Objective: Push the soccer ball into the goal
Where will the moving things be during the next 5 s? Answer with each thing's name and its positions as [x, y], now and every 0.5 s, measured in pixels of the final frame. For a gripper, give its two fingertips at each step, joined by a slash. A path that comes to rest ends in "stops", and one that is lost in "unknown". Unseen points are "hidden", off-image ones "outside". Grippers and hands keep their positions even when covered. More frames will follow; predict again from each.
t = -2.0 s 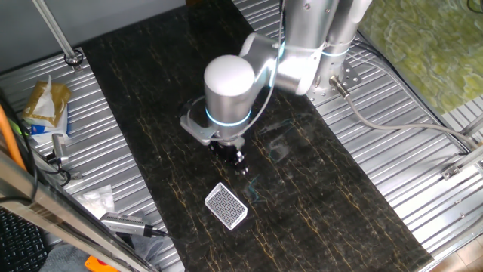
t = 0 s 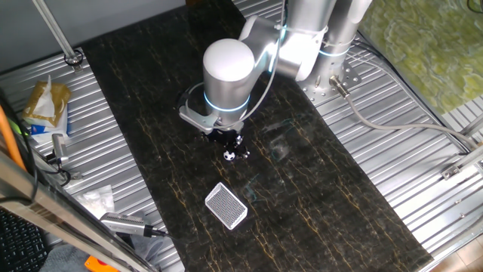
gripper: [235, 156]/[213, 144] [235, 156]/[213, 143] [235, 156]/[213, 143] [238, 158]/[211, 143] [237, 160]/[211, 145] [238, 161]/[213, 145] [241, 164]/[217, 146] [242, 165]/[219, 146] [242, 167]/[220, 147] [242, 172]/[221, 152] [242, 176]/[222, 156]

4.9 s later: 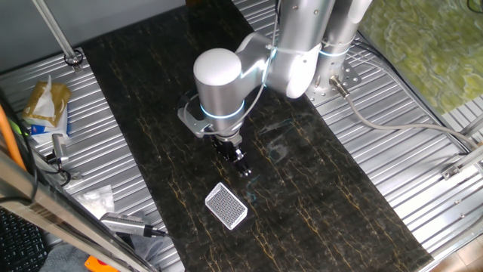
gripper: [242, 175]/[221, 155] [244, 181]/[224, 160] [245, 179]/[224, 158] [247, 167]/[230, 151] [248, 163]/[232, 147] [249, 164]/[230, 145] [249, 163]/[231, 144] [249, 163]/[230, 144] [249, 163]/[230, 144] [249, 169]/[228, 149] [248, 179]/[224, 160]

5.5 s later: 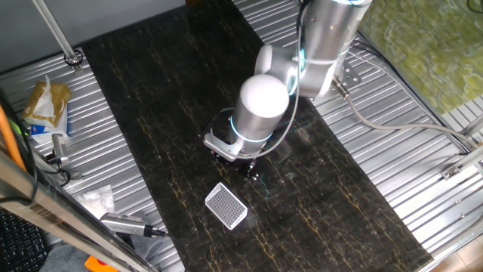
gripper: [246, 179]/[219, 162] [247, 177]/[220, 162] [248, 177]/[220, 163] [248, 178]/[220, 164] [244, 178]/[223, 166] [244, 178]/[223, 165] [244, 179]/[223, 165] [244, 178]/[223, 166] [251, 176]/[231, 162] [257, 175]/[239, 160] [261, 175]/[242, 160]

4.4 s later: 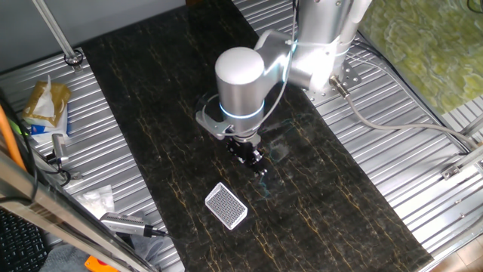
black and white soccer ball: [244, 158] hidden hidden hidden [255, 158] hidden hidden hidden hidden hidden hidden
gripper: [256, 175]/[237, 160] [260, 175]/[241, 160] [269, 173]/[248, 158] [272, 174]/[252, 158] [272, 174]/[253, 157] [272, 174]/[254, 158] [269, 175]/[252, 158] [261, 177]/[243, 161] [261, 177]/[242, 161] [262, 175]/[242, 160] [264, 173]/[240, 162]

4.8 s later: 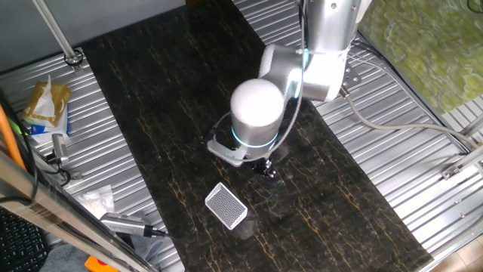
gripper: [263, 174]/[241, 161] [264, 173]/[239, 166] [263, 170]/[238, 171] [259, 169]/[238, 177] [260, 159]/[241, 169] [265, 159]/[244, 169] [282, 180]/[258, 188] [268, 164]/[240, 161] [261, 182]/[230, 174] [257, 185]/[227, 173] [265, 179]/[235, 167]

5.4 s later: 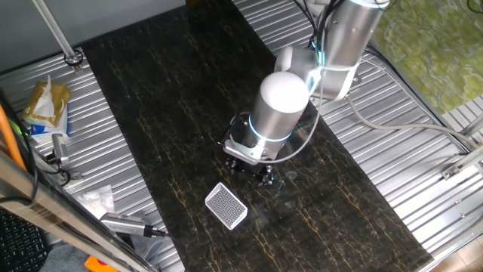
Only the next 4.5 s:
gripper: [260, 184]/[235, 173] [260, 182]/[237, 170] [257, 183]/[235, 171] [256, 185]/[234, 171] [253, 183]/[233, 168] [255, 182]/[231, 162] [254, 183]/[232, 163] [254, 182]/[233, 163] stops

